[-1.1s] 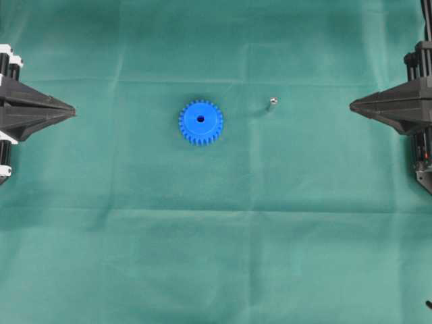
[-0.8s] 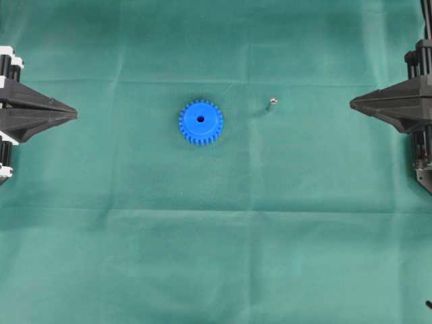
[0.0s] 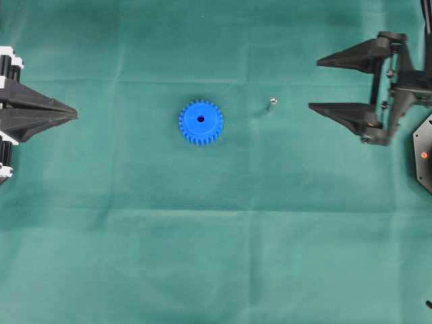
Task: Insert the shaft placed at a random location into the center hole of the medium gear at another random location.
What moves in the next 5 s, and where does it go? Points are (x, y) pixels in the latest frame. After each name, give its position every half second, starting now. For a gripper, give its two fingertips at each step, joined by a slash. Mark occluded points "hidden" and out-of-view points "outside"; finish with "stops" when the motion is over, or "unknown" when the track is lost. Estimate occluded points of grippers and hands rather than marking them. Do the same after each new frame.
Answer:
small metal shaft: (272, 104) (272, 104) (272, 104) (272, 103) (271, 97) (274, 87) (268, 83) (238, 93) (214, 101) (201, 106) (196, 110)
right gripper: (317, 63)/(308, 105) (290, 73)/(281, 108) (278, 80)/(268, 111) (273, 86)/(267, 108) (271, 89)/(268, 96) (274, 78)/(271, 86) (267, 73)/(264, 82) (236, 85)/(233, 94) (212, 93)/(209, 102) (197, 98)/(195, 106) (192, 103)/(190, 111)

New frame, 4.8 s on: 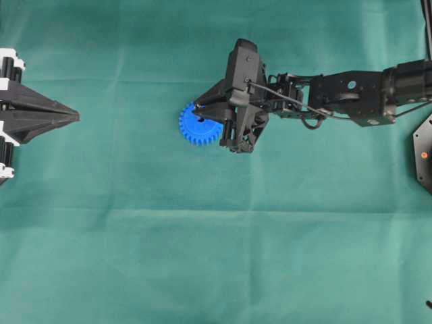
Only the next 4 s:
small metal shaft: (197, 111) (194, 109) (196, 101) (194, 112) (195, 111) (198, 107) (199, 111) (200, 115) (200, 117)
right gripper: (194, 103)/(192, 111) (190, 103)/(188, 111) (192, 94)/(190, 103) (191, 105)/(189, 114) (192, 104)/(189, 113) (194, 100)/(192, 109) (195, 105)/(193, 113) (196, 110)/(194, 118) (197, 111)/(195, 120)

